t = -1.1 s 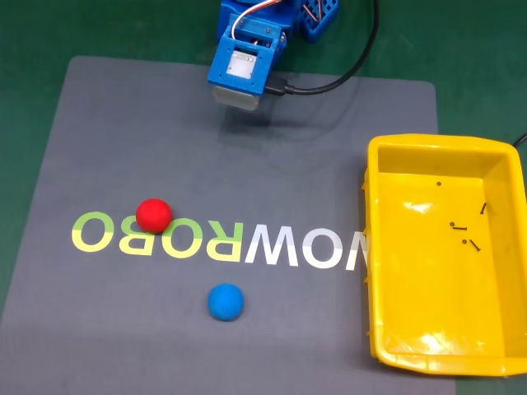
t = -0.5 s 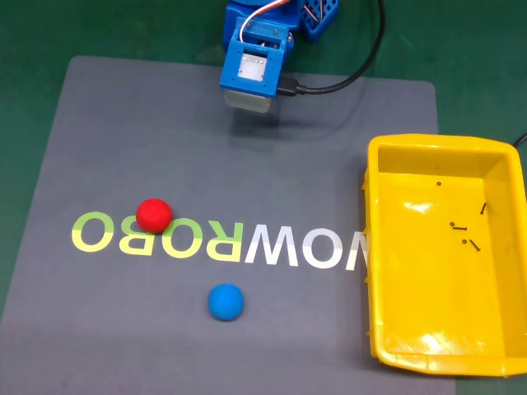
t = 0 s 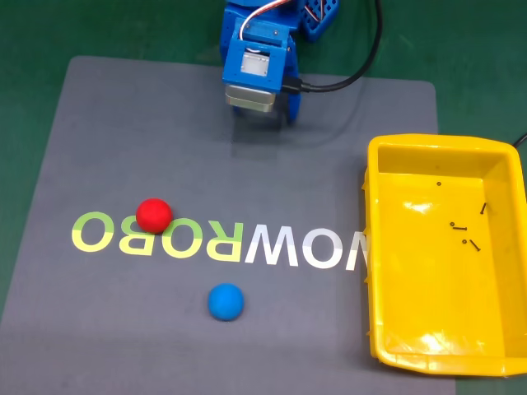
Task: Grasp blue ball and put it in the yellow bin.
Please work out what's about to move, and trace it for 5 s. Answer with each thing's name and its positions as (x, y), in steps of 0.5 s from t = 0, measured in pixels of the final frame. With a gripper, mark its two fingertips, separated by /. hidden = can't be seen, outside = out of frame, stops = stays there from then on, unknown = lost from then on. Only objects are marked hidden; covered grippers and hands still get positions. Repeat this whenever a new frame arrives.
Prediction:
blue ball: (226, 302) (226, 302) (226, 302) (226, 302) (226, 302) hidden hidden hidden hidden (330, 245) (410, 228)
blue robot gripper: (236, 112)/(291, 123) (221, 138)/(281, 148) (207, 165)/(271, 173) (189, 206)/(255, 216) (189, 249)/(256, 257) (196, 274)/(252, 280) (202, 288)/(240, 294) (232, 279)/(268, 281) (268, 264)/(305, 262) (303, 248)/(342, 243) (390, 234)/(424, 218)

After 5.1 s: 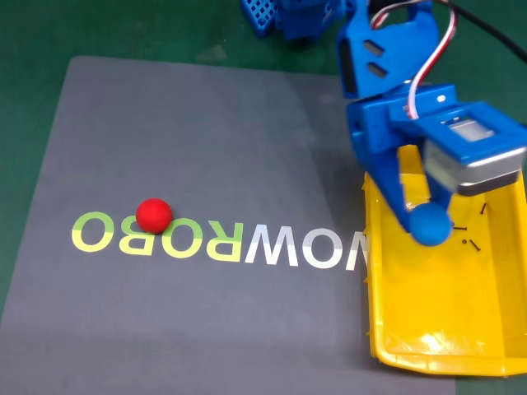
blue ball: (430, 224) (450, 239) (465, 258) (473, 262) stops
blue robot gripper: (409, 231)/(442, 213) (438, 224)/(486, 197) (443, 218)/(502, 187) (395, 186)/(432, 174) (294, 151)/(309, 149) (254, 145)/(263, 144) (247, 136)/(256, 135) (249, 119)/(258, 119) (253, 100)/(262, 101) (247, 98)/(256, 99) (249, 98)/(258, 99)

